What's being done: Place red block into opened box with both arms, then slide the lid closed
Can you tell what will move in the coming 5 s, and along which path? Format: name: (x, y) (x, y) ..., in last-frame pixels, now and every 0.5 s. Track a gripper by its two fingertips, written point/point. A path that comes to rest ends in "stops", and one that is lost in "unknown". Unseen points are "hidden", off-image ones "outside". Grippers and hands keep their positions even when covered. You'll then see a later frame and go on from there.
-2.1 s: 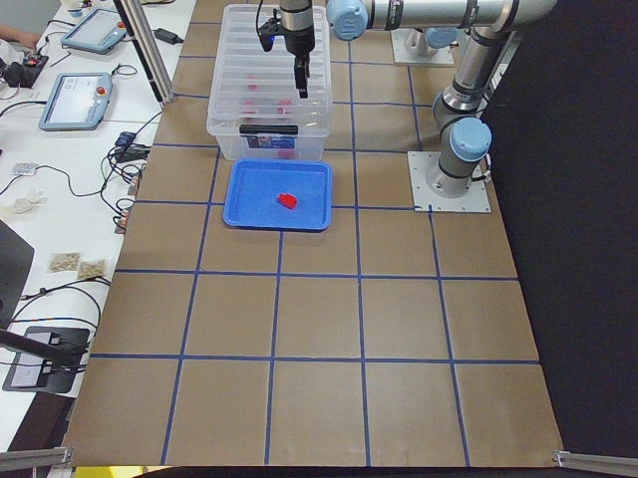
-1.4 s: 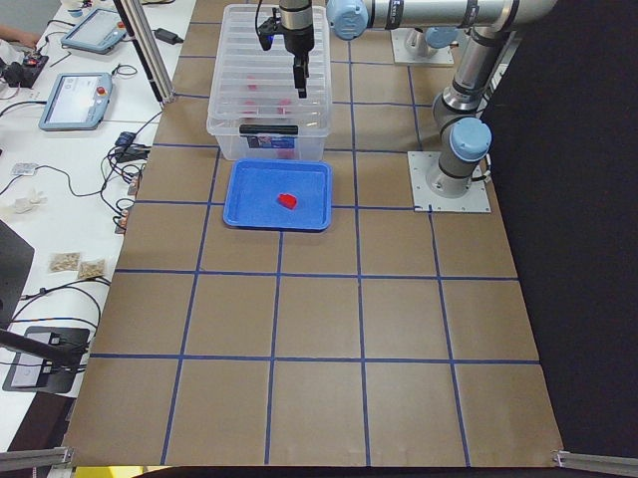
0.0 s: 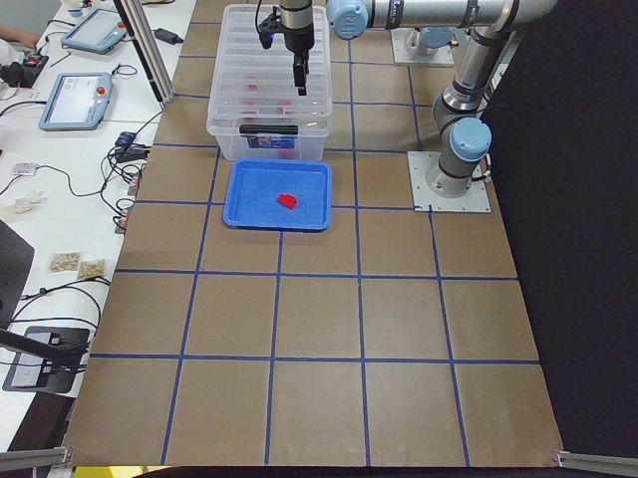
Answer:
clear ribbed plastic lid: (271, 66) (271, 64) (271, 63) (272, 58) (272, 52) (273, 41) (274, 29) (274, 21) stops
robot's left gripper: (303, 96)/(306, 77) (304, 97)/(306, 77) (303, 97)/(306, 78) (304, 97)/(306, 78) (301, 103)/(303, 83) (293, 137)/(298, 114) (287, 162)/(294, 138) (283, 181)/(295, 159) (282, 191)/(296, 170) (283, 206)/(298, 186) (284, 216)/(298, 195)
robot's right gripper: outside (277, 7)/outside (276, 9)/outside (275, 11)/outside (274, 6)/outside outside outside outside outside outside outside

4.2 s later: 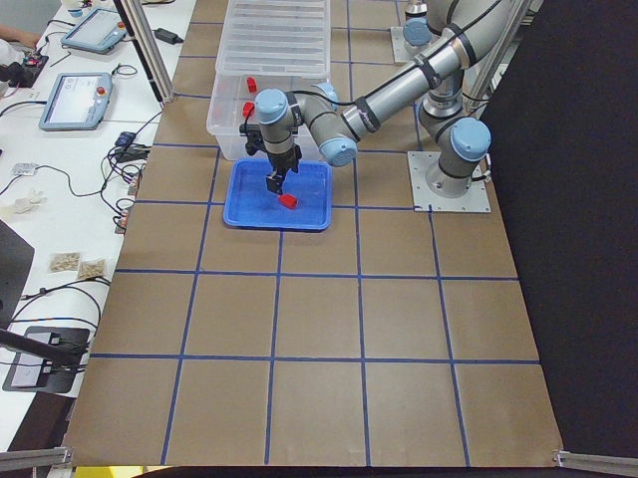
red block: (287, 201) (287, 201) (287, 201) (287, 201) (283, 202) (278, 195) (273, 166) (276, 120) (280, 101) (286, 110) (288, 120)
robot's left gripper: (281, 194)/(296, 174) (284, 211)/(299, 191) (283, 216)/(297, 195) (280, 213)/(295, 194) (282, 211)/(290, 201) (275, 202)/(280, 197) (269, 170)/(272, 163) (270, 119)/(273, 113) (279, 98)/(280, 92) (285, 116)/(286, 110) (288, 128)/(288, 123)

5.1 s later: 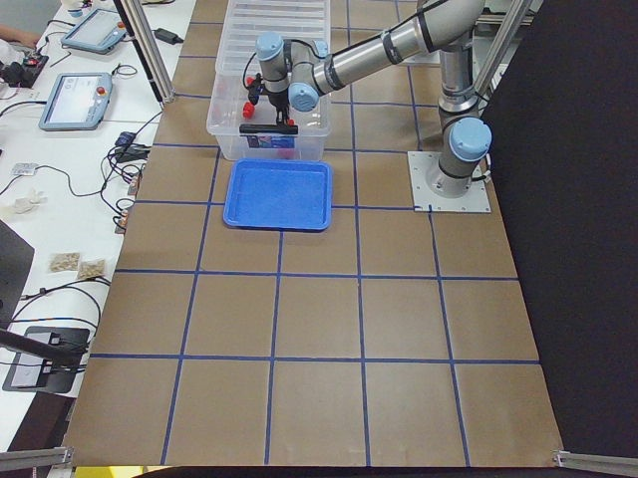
robot's left gripper: (288, 131)/(288, 125) (292, 134)/(292, 128) (295, 136)/(295, 131) (294, 139)/(295, 128) (287, 135)/(288, 116) (274, 108)/(277, 89) (283, 94)/(287, 75) (293, 95)/(295, 75) (302, 98)/(304, 78) stops

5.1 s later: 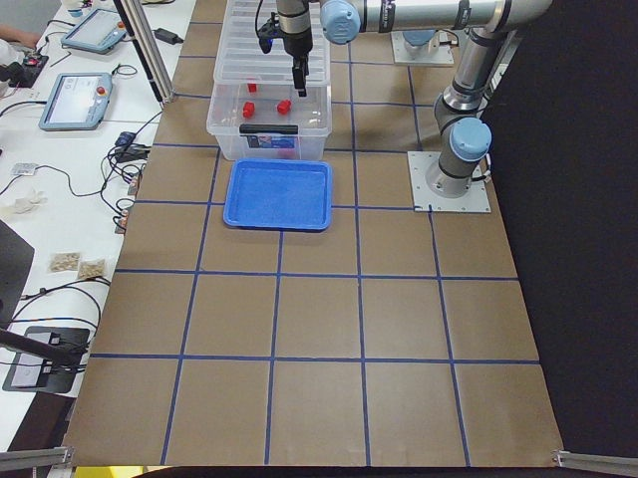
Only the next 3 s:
clear ribbed plastic lid: (273, 30) (273, 41) (272, 51) (272, 58) (272, 63) stops
robot's right gripper: outside outside (277, 1)/outside (276, 7)/outside (276, 11)/outside outside outside

